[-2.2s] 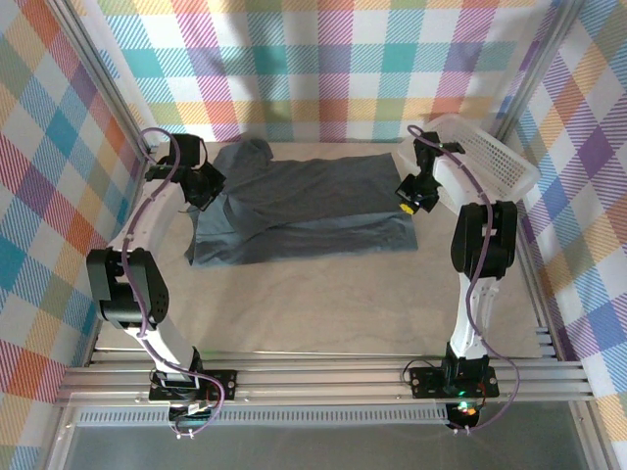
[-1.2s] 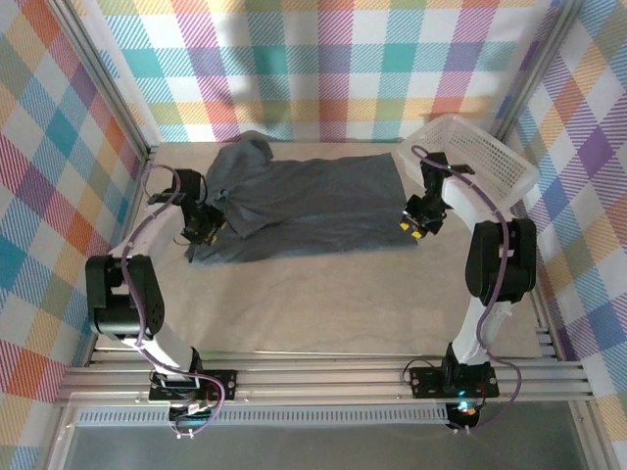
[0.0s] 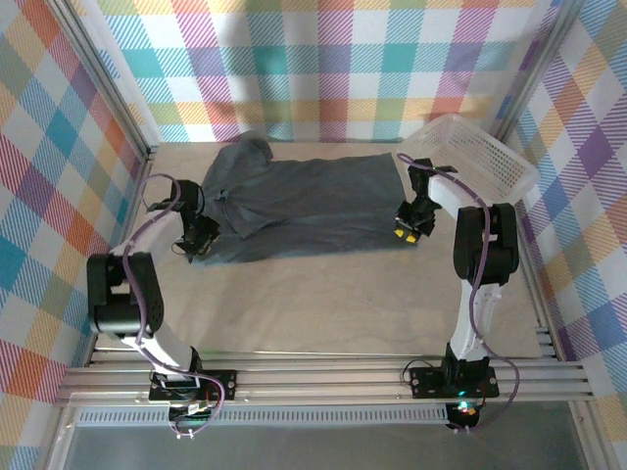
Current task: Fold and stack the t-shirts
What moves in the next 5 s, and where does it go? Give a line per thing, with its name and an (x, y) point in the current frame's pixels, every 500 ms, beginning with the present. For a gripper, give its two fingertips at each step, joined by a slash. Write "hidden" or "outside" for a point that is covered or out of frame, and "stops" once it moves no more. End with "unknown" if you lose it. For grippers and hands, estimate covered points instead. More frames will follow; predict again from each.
grey t-shirt: (299, 204) (297, 209) (298, 231) (296, 240) (296, 240) (296, 240) (296, 240) (296, 240) (296, 240) (296, 247) (295, 253)
robot's left gripper: (208, 247)/(213, 240) (207, 259)/(211, 254) (202, 291)/(206, 286) (214, 273)/(223, 259) (236, 278)/(243, 264) (243, 262)/(243, 262) (261, 232)/(261, 232) (255, 233)/(269, 223) (237, 263)/(241, 260) (236, 278)/(239, 275) (228, 240)/(238, 231)
robot's right gripper: (401, 235)/(407, 238) (394, 239)/(400, 242) (402, 281)/(409, 284) (381, 245)/(392, 252) (371, 238)/(382, 245) (370, 238)/(381, 245) (370, 238)/(381, 245) (369, 239)/(380, 246) (372, 250)/(380, 255) (375, 275)/(385, 279) (376, 251)/(388, 257)

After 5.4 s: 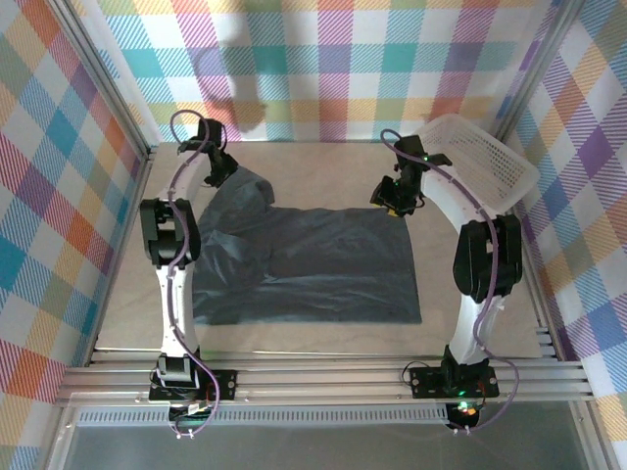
grey t-shirt: (295, 258) (295, 258) (295, 258) (295, 258) (295, 258) (295, 258) (295, 258) (295, 258) (295, 266) (296, 276) (296, 282)
robot's left gripper: (220, 180)/(228, 172) (225, 168)/(234, 159) (232, 174)/(240, 168) (234, 174)/(234, 174) (225, 178)/(225, 178) (226, 165)/(226, 165) (231, 162)/(231, 162) (231, 165)/(231, 165) (223, 188)/(223, 187) (184, 241)/(185, 241) (163, 269)/(163, 268)
robot's right gripper: (375, 205)/(387, 211) (374, 200)/(385, 206) (372, 201)/(382, 207) (373, 201)/(384, 207) (386, 206)/(397, 211) (392, 206)/(403, 210) (395, 207)/(406, 210) (398, 207)/(402, 208) (404, 206)/(404, 207) (409, 224)/(410, 225) (405, 251)/(406, 252)

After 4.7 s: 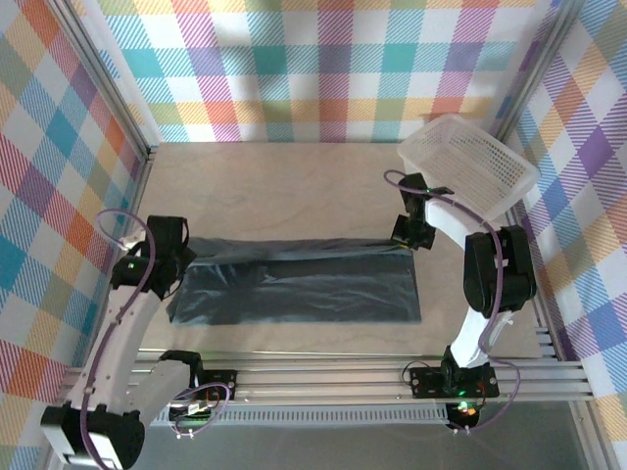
grey t-shirt: (296, 280) (296, 283) (296, 284) (297, 284) (297, 284) (297, 284) (297, 278) (296, 272) (296, 265) stops
robot's left gripper: (172, 259)/(173, 259) (165, 274)/(165, 274) (178, 281)/(178, 281) (179, 284)/(180, 284) (177, 270)/(190, 257) (180, 251)/(189, 238) (191, 251)/(196, 245) (191, 236)/(192, 236) (199, 217)/(211, 206) (233, 240)/(245, 232) (233, 251)/(243, 245)
robot's right gripper: (407, 244)/(407, 245) (407, 252)/(408, 252) (416, 256)/(416, 256) (416, 268)/(416, 268) (411, 257)/(423, 262) (402, 250)/(412, 255) (402, 246)/(411, 250) (408, 237)/(408, 237) (402, 224)/(411, 228) (398, 264)/(401, 265) (401, 265)/(404, 266)

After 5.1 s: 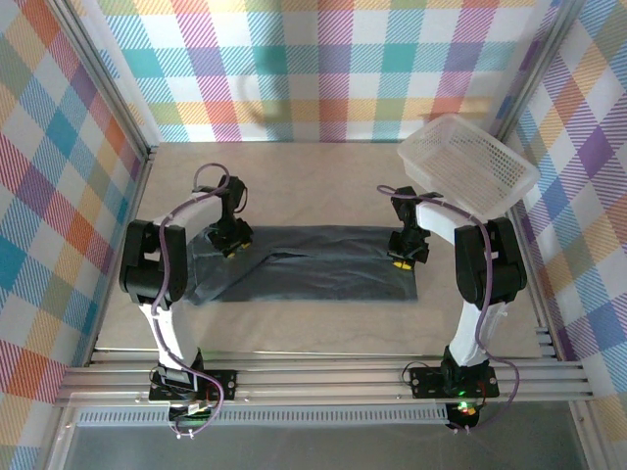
robot's left gripper: (233, 253)/(243, 247) (232, 250)/(243, 243) (237, 249)/(241, 246) (245, 250)/(245, 249) (263, 278)/(263, 277) (274, 292)/(282, 280) (264, 268)/(265, 267) (247, 307)/(249, 304) (208, 288)/(215, 278) (190, 274)/(202, 265) (194, 275)/(202, 269)
robot's right gripper: (401, 265)/(404, 266) (401, 265)/(404, 266) (401, 264)/(404, 265) (401, 264)/(404, 264) (401, 262)/(404, 263) (401, 260)/(404, 261) (400, 257)/(403, 258) (400, 256)/(403, 257) (395, 252)/(400, 253) (381, 243)/(390, 247) (379, 243)/(388, 247)

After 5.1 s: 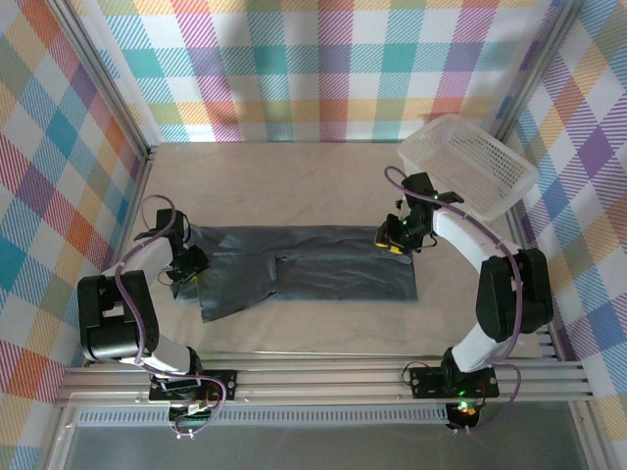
grey t-shirt: (294, 265) (295, 265) (295, 264) (296, 263) (297, 261) (307, 254) (328, 244) stops
robot's left gripper: (194, 275)/(202, 270) (198, 273)/(199, 273) (192, 246)/(192, 246) (182, 252)/(190, 246) (221, 270)/(227, 263) (244, 245)/(249, 239) (313, 186)/(317, 181) (308, 182)/(318, 173) (275, 246)/(289, 238) (288, 337)/(304, 332) (294, 337)/(296, 336)
robot's right gripper: (379, 243)/(388, 247) (380, 243)/(388, 247) (379, 242)/(388, 246) (380, 243)/(389, 247) (385, 235)/(391, 237) (395, 261)/(400, 262) (357, 304)/(362, 305) (342, 304)/(351, 307) (371, 296)/(384, 302) (369, 324)/(383, 328) (372, 332)/(376, 333)

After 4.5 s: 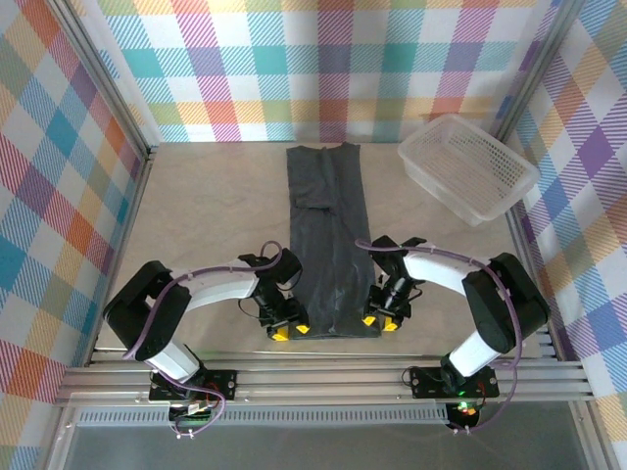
grey t-shirt: (330, 244) (330, 243) (329, 241) (329, 228) (328, 214) (328, 209) (328, 209) (328, 208) (327, 206) (319, 236) (317, 243)
robot's left gripper: (288, 337)/(304, 332) (293, 337)/(296, 336) (297, 338)/(297, 337) (304, 272)/(305, 272) (300, 216)/(300, 216) (280, 232)/(293, 221) (283, 280)/(293, 268) (290, 274)/(295, 266) (297, 251)/(297, 251) (285, 296)/(286, 296) (276, 281)/(276, 280)
robot's right gripper: (369, 323)/(383, 328) (373, 332)/(377, 333) (369, 332)/(370, 332) (364, 272)/(364, 272) (359, 216)/(359, 216) (360, 210)/(376, 221) (366, 263)/(380, 275) (364, 256)/(366, 258) (366, 251)/(367, 252) (366, 283)/(367, 284) (367, 272)/(367, 273)

